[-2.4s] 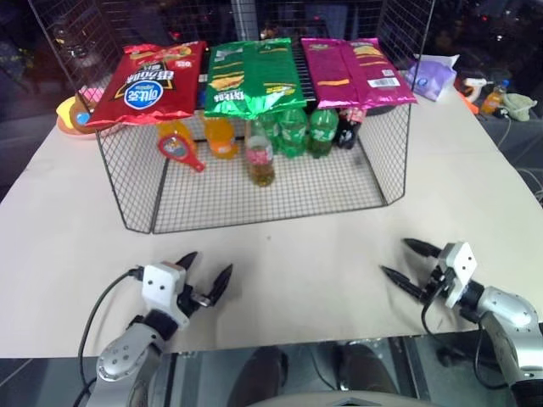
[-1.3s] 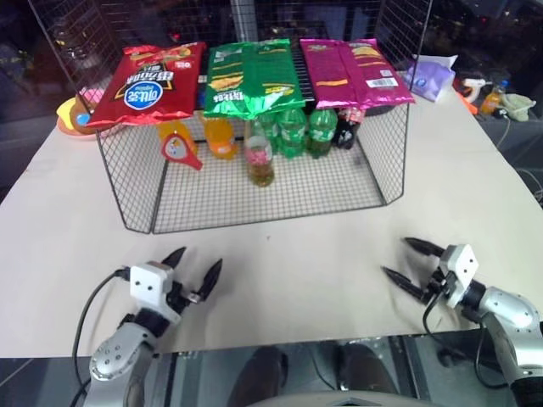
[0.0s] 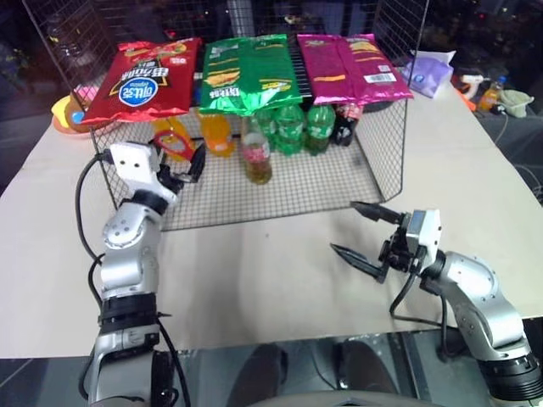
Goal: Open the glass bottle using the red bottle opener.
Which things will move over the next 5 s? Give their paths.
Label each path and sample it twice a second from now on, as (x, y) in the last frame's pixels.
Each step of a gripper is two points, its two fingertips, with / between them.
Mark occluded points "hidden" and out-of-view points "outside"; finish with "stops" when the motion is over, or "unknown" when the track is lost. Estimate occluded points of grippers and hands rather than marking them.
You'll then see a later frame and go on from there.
red bottle opener: (176, 147) (176, 144) (176, 144) (176, 144) (177, 144) (180, 144) (186, 140) (184, 138) (193, 145) (208, 153) (241, 168)
left gripper: (155, 141)/(204, 142) (161, 138)/(203, 141) (164, 136)/(199, 138) (168, 133)/(194, 136) (166, 129)/(204, 136) (171, 131)/(202, 136) (183, 134)/(191, 134) (186, 133)/(192, 133) (195, 139)/(201, 139) (209, 148)/(215, 148) (243, 162)/(249, 164)

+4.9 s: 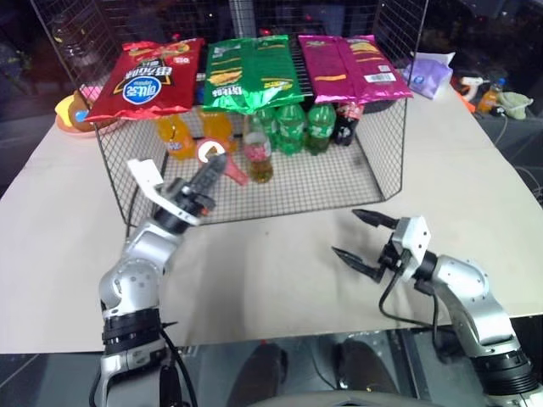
red bottle opener: (220, 159) (289, 185) (306, 196) (310, 201) (308, 200) (327, 197) (343, 196) (346, 198) (346, 202) (345, 204) (349, 201)
glass bottle: (258, 150) (256, 150) (257, 149) (257, 148) (256, 148) (256, 148) (256, 148) (258, 148) (259, 149) (262, 154) (267, 180)
left gripper: (220, 154)/(226, 155) (292, 179)/(298, 182) (309, 190)/(315, 193) (314, 194)/(320, 198) (310, 189)/(317, 203) (287, 191)/(299, 206) (247, 163)/(270, 174) (233, 133)/(266, 145) (240, 134)/(273, 142) (248, 141)/(282, 148) (255, 169)/(292, 179)
right gripper: (352, 210)/(332, 247) (322, 211)/(304, 242) (304, 219)/(292, 241) (303, 224)/(297, 235) (302, 225)/(298, 231) (319, 221)/(315, 226) (334, 219)/(331, 223) (338, 219)/(333, 223) (338, 223)/(334, 227) (338, 225)/(334, 229) (341, 221)/(337, 225)

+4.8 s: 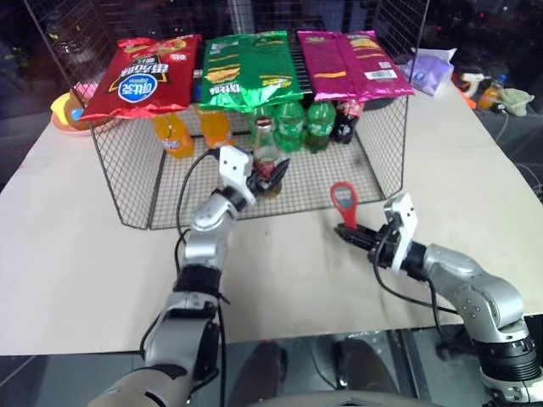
red bottle opener: (344, 204) (355, 195) (358, 192) (357, 194) (356, 195) (356, 196) (356, 198) (355, 198) (355, 198) (343, 188) (313, 176)
glass bottle: (266, 162) (268, 206) (276, 212) stops
metal bottle cap: (264, 122) (262, 167) (274, 178) (273, 179) (271, 180) (271, 180) (271, 180) (271, 180) (276, 177) stops
left gripper: (254, 153)/(289, 159) (257, 193)/(296, 209) (266, 192)/(306, 211) (263, 185)/(301, 210) (260, 177)/(296, 206) (263, 178)/(301, 207) (263, 182)/(298, 206) (265, 186)/(295, 206) (269, 183)/(291, 199) (270, 182)/(287, 195) (269, 182)/(287, 196)
right gripper: (338, 225)/(333, 229) (347, 215)/(343, 220) (350, 212)/(346, 216) (349, 213)/(345, 217) (348, 214)/(345, 218) (349, 215)/(346, 219) (350, 215)/(346, 220) (349, 216)/(345, 221) (350, 216)/(346, 221) (341, 203)/(337, 209) (316, 180)/(312, 187)

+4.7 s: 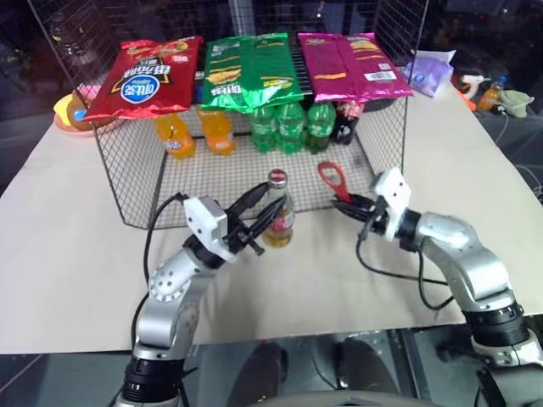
red bottle opener: (335, 181) (298, 172) (297, 175) (292, 177) (289, 178) (291, 173) (299, 162) (308, 150) (305, 160) (307, 170) (333, 195)
metal bottle cap: (277, 177) (278, 177) (278, 177) (277, 177) (277, 177) (276, 177) (276, 178) (276, 178) hidden (260, 282) (260, 282)
left gripper: (269, 182)/(286, 196) (270, 182)/(288, 196) (269, 182)/(286, 196) (269, 183)/(286, 196) (268, 184)/(285, 197) (268, 184)/(285, 197) (269, 184)/(286, 197) (269, 184)/(286, 197) (262, 185)/(291, 206) (258, 190)/(292, 217) (228, 209)/(262, 233)
right gripper: (335, 195)/(331, 201) (303, 170)/(300, 177) (304, 168)/(304, 181) (302, 167)/(304, 184) (298, 167)/(303, 185) (302, 160)/(308, 178) (313, 149)/(316, 168) (323, 139)/(324, 158) (317, 150)/(318, 167) (316, 163)/(318, 178) (336, 201)/(334, 210)

